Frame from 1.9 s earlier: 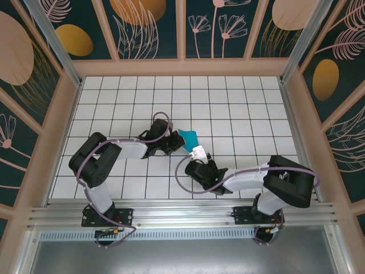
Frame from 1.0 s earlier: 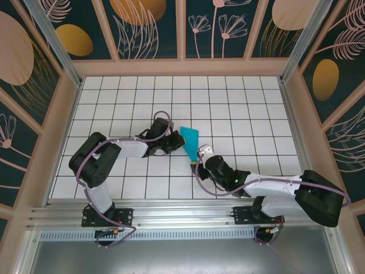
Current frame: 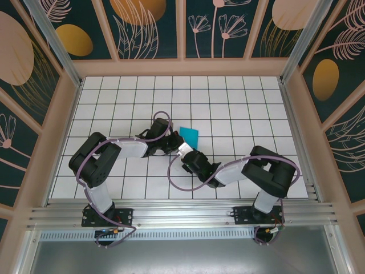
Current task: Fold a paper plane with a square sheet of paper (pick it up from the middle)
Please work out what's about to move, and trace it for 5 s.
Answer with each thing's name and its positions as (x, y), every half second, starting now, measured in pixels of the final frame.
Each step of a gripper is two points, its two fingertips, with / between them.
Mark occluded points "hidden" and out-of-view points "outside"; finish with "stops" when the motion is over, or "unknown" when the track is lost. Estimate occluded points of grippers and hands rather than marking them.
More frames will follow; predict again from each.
teal folded paper: (190, 142) (188, 143) (187, 144) (186, 145) (185, 146) (187, 148) (188, 149) (188, 150) (189, 151) stops
robot's left gripper: (184, 143)/(184, 143) (184, 143)/(184, 143) (182, 144)/(184, 143) (167, 131)/(177, 125) (167, 135)/(176, 130) (174, 139)/(182, 134) (178, 142)/(186, 137) (180, 144)/(187, 139) (182, 144)/(188, 139) (186, 147)/(193, 143) (188, 143)/(195, 138)
robot's right gripper: (186, 155)/(190, 151) (187, 152)/(190, 150) (188, 151)/(189, 151) (188, 152)/(188, 151) (190, 152)/(190, 152) (190, 154)/(190, 154) (191, 157)/(191, 157) (191, 158)/(191, 158) stops

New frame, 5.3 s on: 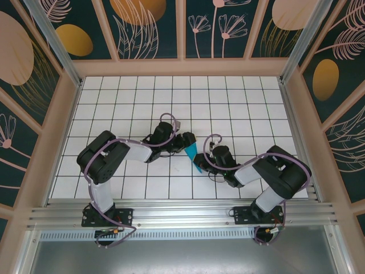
robot's left gripper: (189, 144)/(196, 139) (189, 143)/(197, 139) (190, 143)/(197, 140) (193, 148)/(200, 145) stops
robot's right gripper: (194, 158)/(195, 159) (197, 159)/(197, 159) (197, 159)/(197, 159) (196, 159)/(196, 159) (196, 158)/(197, 159) (199, 162)/(200, 163) (199, 163)/(200, 164) (198, 165)/(199, 165) (198, 167)/(199, 167) (196, 162)/(197, 162) (195, 163)/(195, 164)

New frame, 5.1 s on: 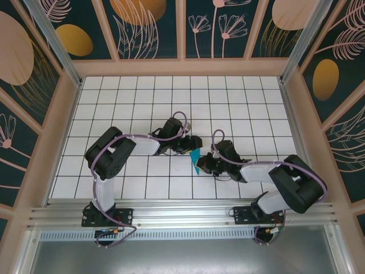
robot's right gripper: (196, 164)/(196, 164) (196, 167)/(197, 167) (197, 168)/(197, 168) (195, 170)/(196, 170) (195, 171)/(195, 171) (196, 173)/(196, 173) (196, 174)/(196, 174) (198, 174)/(198, 174) (194, 164)/(194, 164) stops

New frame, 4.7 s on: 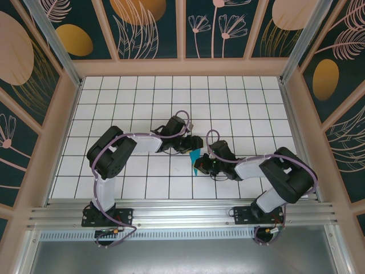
teal folded paper: (194, 152) (195, 152) (195, 151) (195, 151) (195, 151) (194, 151) (189, 150) stops
robot's left gripper: (194, 148)/(202, 146) (194, 148)/(202, 145) (194, 146)/(202, 142) (192, 139)/(200, 136) (192, 138)/(201, 134) (182, 121)/(191, 118) (184, 132)/(188, 131) (190, 144)/(193, 143) (188, 154)/(192, 152) (189, 155)/(192, 153) (188, 150)/(192, 148)

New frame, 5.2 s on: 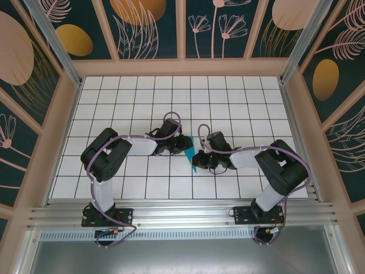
robot's left gripper: (187, 147)/(191, 145) (183, 141)/(187, 139) (180, 137)/(184, 134) (175, 129)/(180, 127) (191, 139)/(194, 138) (189, 145)/(192, 143) stops
robot's right gripper: (192, 163)/(193, 163) (193, 163)/(193, 163) (193, 163)/(193, 163) (192, 163)/(193, 163) (192, 163)/(193, 163) (192, 159)/(192, 159) (189, 157)/(189, 157) (192, 161)/(193, 161) (195, 165)/(195, 165) (193, 163)/(193, 163) (196, 169)/(197, 169)

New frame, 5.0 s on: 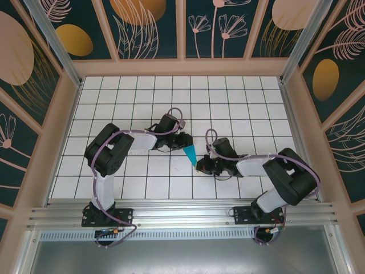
robot's left gripper: (189, 144)/(192, 143) (189, 144)/(192, 143) (189, 144)/(193, 143) (189, 144)/(193, 143) (189, 143)/(193, 142) (183, 139)/(192, 136) (177, 134)/(189, 130) (174, 139)/(186, 136) (173, 144)/(179, 143) (174, 145)/(175, 145) (173, 147)/(173, 147)
robot's right gripper: (196, 168)/(196, 168) (198, 171)/(199, 171) (192, 163)/(193, 163) (197, 170)/(197, 170) (206, 155)/(207, 156) (214, 144)/(219, 147) (211, 144)/(216, 147) (208, 144)/(213, 147) (202, 142)/(207, 145) (189, 142)/(195, 143) (183, 146)/(189, 147)

